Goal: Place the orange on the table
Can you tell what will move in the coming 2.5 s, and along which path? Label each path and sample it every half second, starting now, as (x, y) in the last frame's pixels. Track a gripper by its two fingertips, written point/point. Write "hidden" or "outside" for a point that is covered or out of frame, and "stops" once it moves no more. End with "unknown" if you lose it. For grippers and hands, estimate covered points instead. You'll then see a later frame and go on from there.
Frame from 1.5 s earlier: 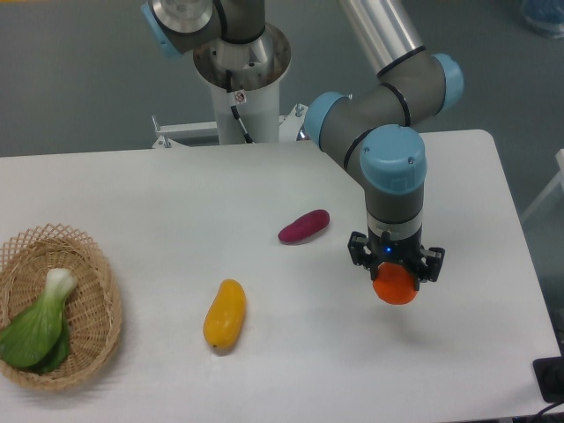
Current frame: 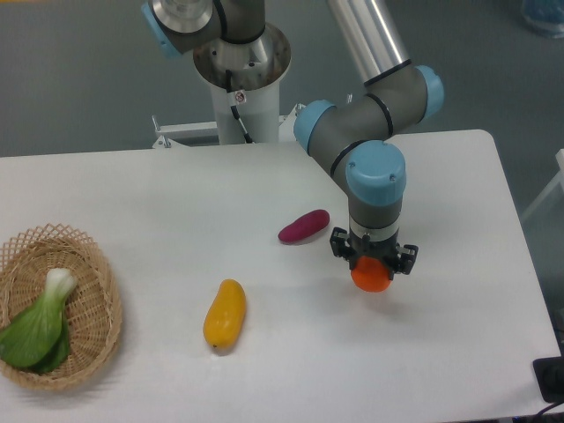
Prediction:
gripper: (388, 275)/(359, 268) (374, 271)/(344, 262) (379, 271)/(334, 257) (399, 267)/(351, 255) (450, 264)/(399, 251) (466, 268)/(415, 247)

